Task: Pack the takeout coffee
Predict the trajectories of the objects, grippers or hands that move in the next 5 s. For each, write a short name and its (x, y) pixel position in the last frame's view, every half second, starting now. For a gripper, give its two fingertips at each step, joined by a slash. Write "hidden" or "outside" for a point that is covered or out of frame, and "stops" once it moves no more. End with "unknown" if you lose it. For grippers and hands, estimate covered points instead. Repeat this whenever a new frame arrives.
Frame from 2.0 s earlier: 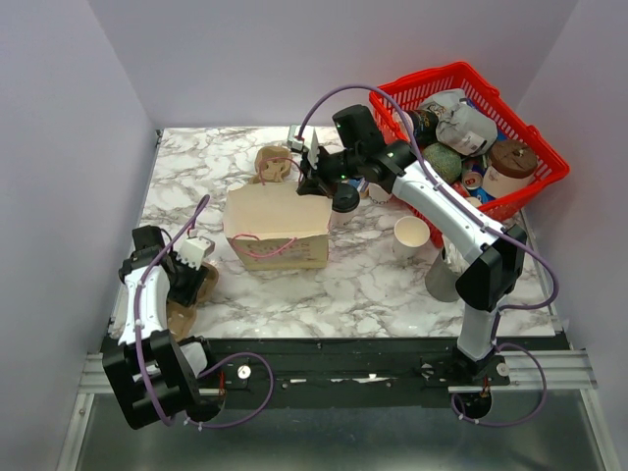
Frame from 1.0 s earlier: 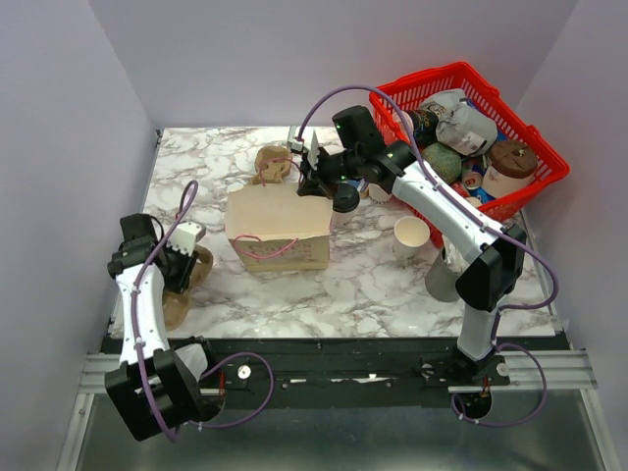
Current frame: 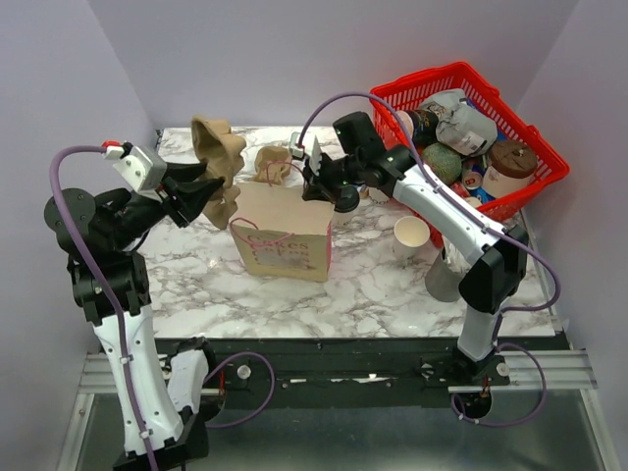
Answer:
brown pulp cup carrier: (218, 172) (254, 182) (280, 194) (281, 210) (284, 223) (290, 230) (287, 233) (288, 234) (289, 235) (289, 238) (288, 243)
robot's left gripper: (210, 164)/(221, 175) (256, 165)/(263, 179) (273, 188)/(277, 204) (278, 205)/(279, 221) (280, 218)/(281, 233) (292, 232)/(291, 246) (288, 221)/(288, 235) (293, 224)/(293, 238) (292, 222)/(293, 235) (294, 228)/(294, 241) (292, 235)/(291, 247)

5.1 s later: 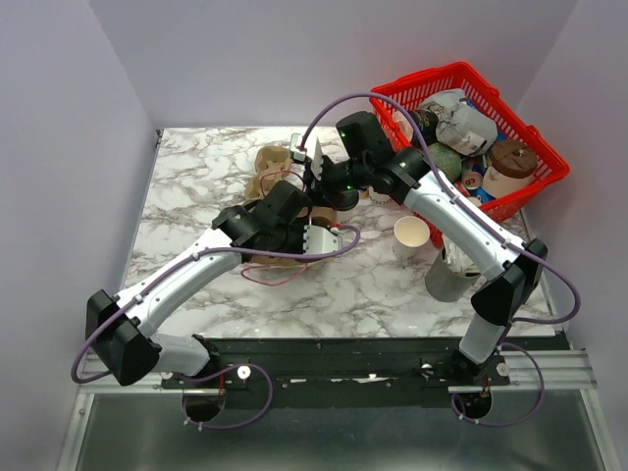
robot's left gripper: (292, 236)/(292, 248) (292, 238)/(291, 250) (291, 234)/(291, 246) (291, 230)/(291, 243) (291, 237)/(291, 250) (294, 242)/(293, 254) (293, 237)/(293, 249) (293, 238)/(293, 250) (292, 234)/(293, 246) (292, 230)/(294, 252) (295, 209)/(301, 240)
robot's right gripper: (301, 203)/(301, 203) (302, 209)/(302, 209) (302, 209)/(302, 209) (301, 205)/(301, 205) (300, 207)/(300, 207) (304, 208)/(304, 208) (305, 207)/(305, 207) (307, 208)/(307, 208) (309, 206)/(309, 206) (310, 206)/(310, 206) (314, 202)/(314, 202)

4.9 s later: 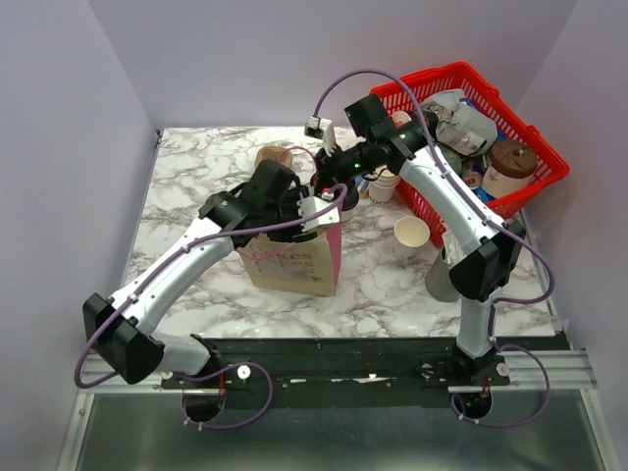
paper bag with pink handles: (290, 244) (290, 240) (290, 235) (295, 228) (283, 233) (278, 263) (281, 272) (288, 268) (292, 249) stops
brown pulp cup carrier: hidden hidden hidden (297, 242) (281, 246) (278, 259) (283, 265) (290, 267) hidden hidden hidden
robot's left gripper: (294, 214)/(299, 243) (290, 185)/(305, 215) (272, 164)/(288, 194) (281, 193)/(281, 194) (262, 211)/(262, 211) (261, 242)/(261, 242) (259, 250)/(259, 250) (267, 245)/(267, 245) (277, 215)/(278, 216) (279, 210)/(290, 224) (269, 220)/(272, 223)
robot's right gripper: (313, 203)/(313, 203) (314, 202)/(314, 202) (314, 200)/(314, 200) (312, 197)/(313, 196) (333, 186)/(341, 161) (334, 197)/(344, 175) (344, 214)/(353, 192) (348, 218)/(355, 194) (352, 214)/(353, 183) (338, 244)/(327, 213) (325, 256)/(317, 240)

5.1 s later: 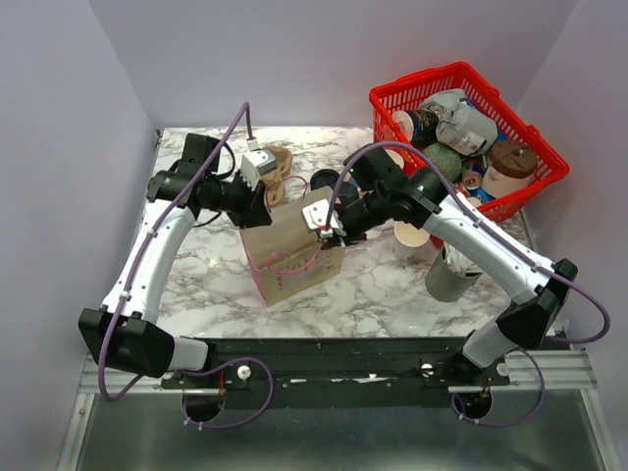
paper bag with pink handles: (292, 245) (285, 228) (278, 211) (278, 231) (283, 246) (286, 252) (286, 252) (286, 252) (285, 252) (283, 241) (278, 213)
robot's left gripper: (271, 220)/(272, 221) (271, 205)/(271, 205) (250, 177)/(250, 177) (240, 177)/(258, 195) (234, 176)/(259, 199) (248, 204)/(262, 220) (257, 210)/(262, 214) (261, 214)/(261, 214) (261, 215)/(261, 215) (258, 207)/(258, 207) (252, 184)/(252, 184)
robot's right gripper: (321, 248)/(319, 242) (307, 226)/(307, 226) (298, 204)/(298, 204) (298, 218)/(296, 210) (303, 237)/(297, 203) (309, 248)/(301, 218) (312, 253)/(304, 227) (314, 260)/(305, 235) (314, 264)/(305, 240) (300, 240)/(300, 240) (293, 224)/(293, 224)

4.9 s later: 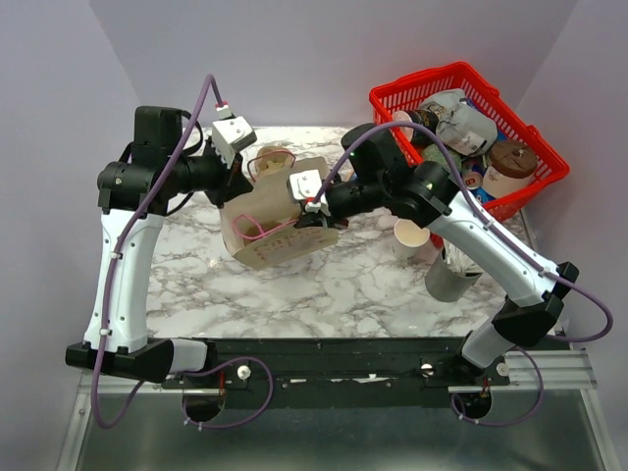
paper bag with pink handles: (279, 214) (276, 211) (285, 253) (285, 254) (285, 252) (283, 250) (262, 247) (248, 245) stops
brown pulp cup carrier: (281, 235) (281, 236) (289, 274) hidden hidden hidden hidden (254, 262) stops
robot's left gripper: (253, 186)/(253, 186) (250, 178)/(250, 178) (239, 174)/(262, 199) (247, 197)/(264, 221) (262, 201)/(271, 215) (269, 208)/(269, 208) (233, 223)/(233, 223) stops
robot's right gripper: (295, 225)/(295, 225) (290, 223)/(290, 223) (298, 248)/(289, 204) (316, 245)/(311, 198) (342, 194)/(353, 160) (333, 192)/(340, 167) (333, 199)/(339, 171) (344, 207)/(343, 178) (343, 211)/(342, 183) (341, 206)/(341, 179) (342, 210)/(341, 185)

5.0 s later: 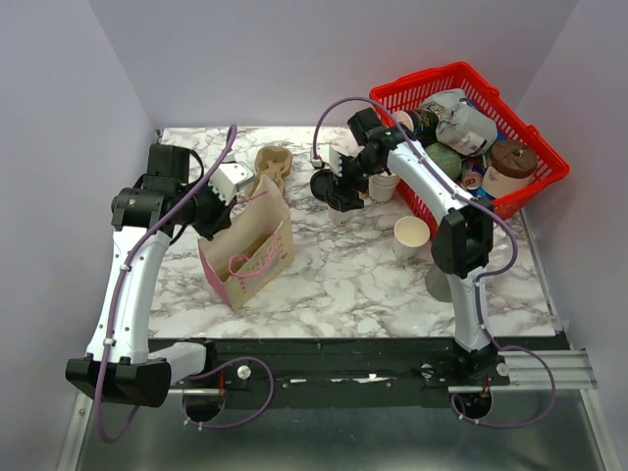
robot's right gripper: (342, 210)/(342, 185) (341, 209)/(341, 186) (340, 206)/(341, 186) (342, 206)/(342, 189) (343, 201)/(346, 179) (339, 206)/(342, 182) (339, 206)/(341, 185) (339, 205)/(341, 187) (340, 204)/(342, 186) (339, 200)/(342, 187) (340, 194)/(345, 171)

